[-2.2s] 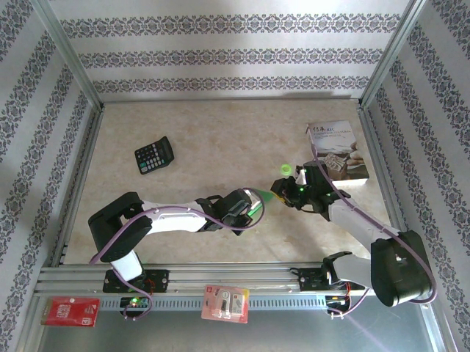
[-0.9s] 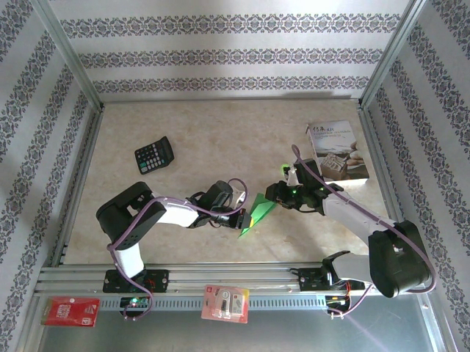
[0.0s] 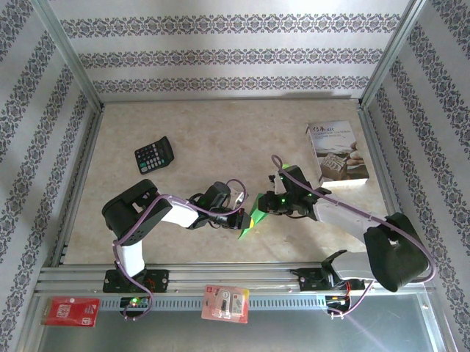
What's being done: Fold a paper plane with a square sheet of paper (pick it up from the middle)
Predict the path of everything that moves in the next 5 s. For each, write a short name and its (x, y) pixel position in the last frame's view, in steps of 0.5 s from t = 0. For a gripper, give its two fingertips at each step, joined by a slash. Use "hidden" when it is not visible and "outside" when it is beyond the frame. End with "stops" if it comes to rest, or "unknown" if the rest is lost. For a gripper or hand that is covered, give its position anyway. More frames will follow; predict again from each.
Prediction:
robot's left gripper: (252, 225)/(252, 225) (252, 225)/(252, 225) (253, 225)/(253, 225) (252, 225)/(252, 225) (244, 222)/(249, 223) (257, 225)/(258, 225) (252, 228)/(252, 228) (249, 229)/(249, 229) (242, 234)/(242, 234) (233, 241)/(233, 241) (251, 227)/(251, 227)

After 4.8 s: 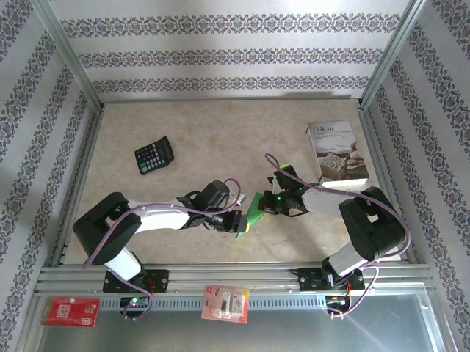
green folded paper plane: (253, 211) (254, 211) (254, 210) (254, 209) (254, 209) (254, 209) (255, 206) (262, 196) (260, 195) (252, 200) (244, 205)
robot's left gripper: (248, 230)/(248, 230) (248, 228)/(248, 228) (247, 227)/(247, 227) (247, 227)/(247, 227) (247, 227)/(247, 227) (247, 228)/(247, 228) (247, 228)/(247, 228) (247, 228)/(247, 228) (244, 227)/(245, 227) (243, 211)/(243, 211) (241, 217)/(241, 217)
robot's right gripper: (261, 208)/(261, 208) (260, 208)/(261, 208) (258, 205)/(260, 206) (251, 217)/(251, 217) (251, 218)/(251, 218) (256, 212)/(257, 212) (265, 205)/(265, 205) (273, 196)/(273, 196) (271, 189)/(271, 189) (254, 201)/(254, 201) (256, 200)/(256, 200)

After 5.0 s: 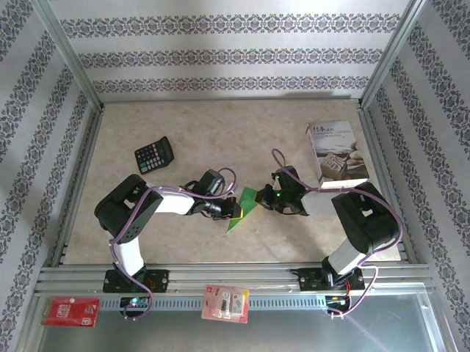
robot's left gripper: (241, 217)/(241, 217) (241, 217)/(241, 217) (242, 214)/(244, 214) (220, 197)/(226, 194) (213, 206)/(221, 203) (213, 207)/(221, 204) (216, 207)/(224, 204) (225, 209)/(233, 205) (233, 209)/(241, 204) (243, 203)/(248, 201) (238, 199)/(238, 199)
robot's right gripper: (256, 200)/(256, 200) (263, 195)/(263, 195) (271, 186)/(273, 187) (250, 204)/(265, 207) (240, 203)/(261, 206) (249, 203)/(265, 206) (262, 205)/(265, 206) (253, 199)/(253, 199) (257, 205)/(257, 205) (256, 204)/(257, 204) (261, 201)/(261, 201)

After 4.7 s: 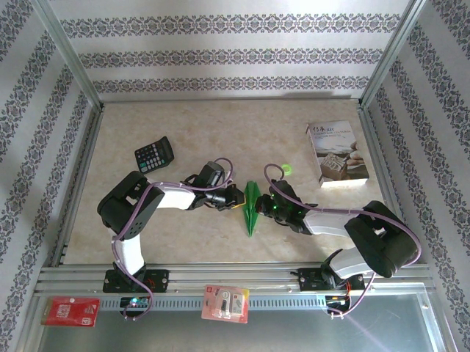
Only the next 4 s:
green folded paper plane: (252, 205) (248, 201) (245, 196) stops
robot's left gripper: (245, 203)/(246, 202) (234, 194)/(234, 194) (231, 194)/(233, 194) (227, 192)/(233, 189) (176, 155)/(198, 150) (128, 166)/(155, 160) (132, 165)/(157, 163) (138, 167)/(163, 166) (138, 167)/(163, 166)
robot's right gripper: (257, 203)/(258, 203) (260, 198)/(260, 198) (252, 192)/(253, 192) (253, 184)/(259, 187) (278, 158)/(305, 160) (307, 158)/(334, 161) stops

